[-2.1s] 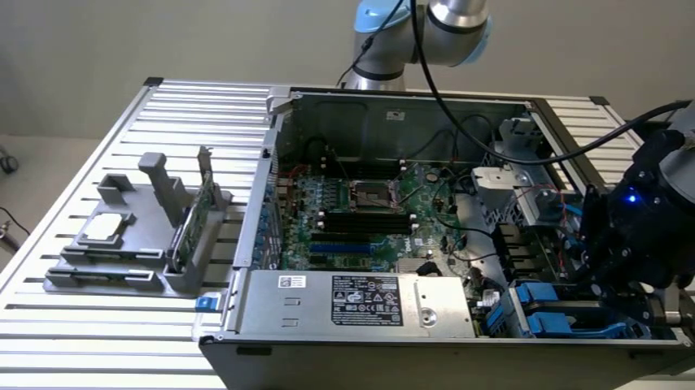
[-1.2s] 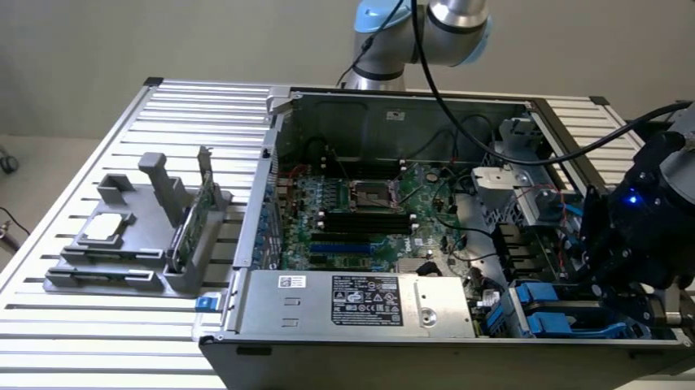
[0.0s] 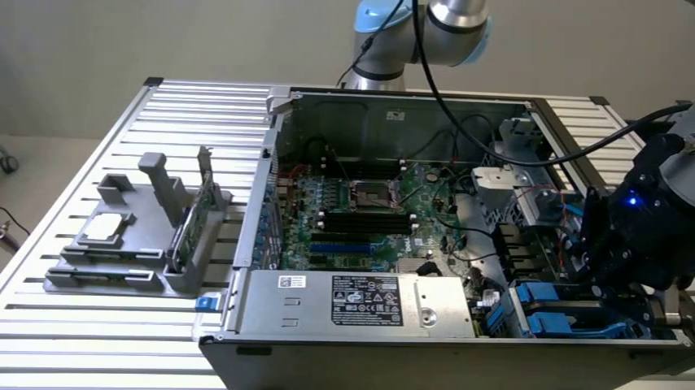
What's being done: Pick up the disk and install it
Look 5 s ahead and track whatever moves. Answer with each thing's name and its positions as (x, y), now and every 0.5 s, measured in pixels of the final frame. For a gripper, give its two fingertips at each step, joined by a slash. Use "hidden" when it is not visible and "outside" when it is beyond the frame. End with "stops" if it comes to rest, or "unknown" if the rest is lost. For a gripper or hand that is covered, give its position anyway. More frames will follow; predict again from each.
gripper: (586, 294)/(583, 288) (586, 294)/(584, 288) (585, 295)/(583, 289) (587, 298)/(582, 285) (597, 295)/(589, 274) (610, 285)/(601, 264) (614, 277)/(605, 255) (602, 273)/(594, 252) (589, 262)/(581, 242) (583, 250)/(576, 231) (584, 251)/(575, 231)

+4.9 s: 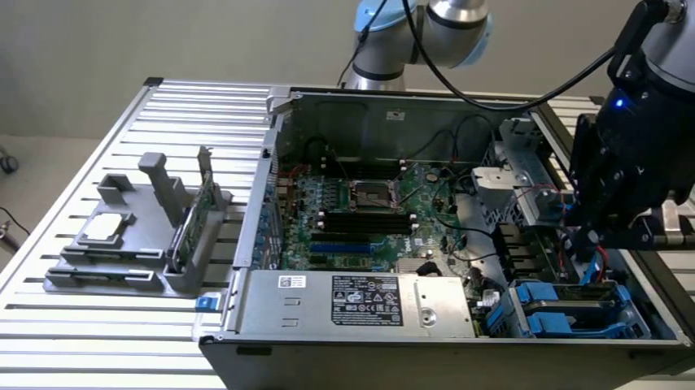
gripper: (583, 249)/(575, 230) (586, 256)/(577, 237) (584, 255)/(575, 237) (583, 254)/(574, 236) (587, 258)/(577, 240) (588, 262)/(578, 244) (586, 262)/(577, 244) (586, 264)/(576, 246) (584, 262)/(578, 252) stops

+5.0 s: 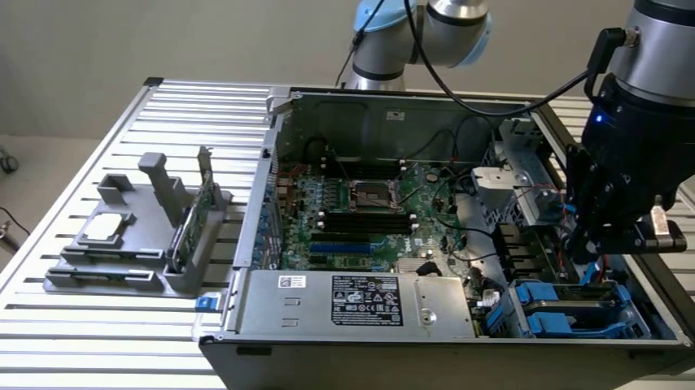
gripper: (583, 262)/(579, 257) (582, 266)/(579, 260) (583, 271)/(580, 265) (585, 280)/(581, 274) (582, 284)/(579, 278) (578, 286)/(576, 280) (575, 284)/(572, 278) (577, 283)/(574, 277) (579, 286)/(576, 280) stops

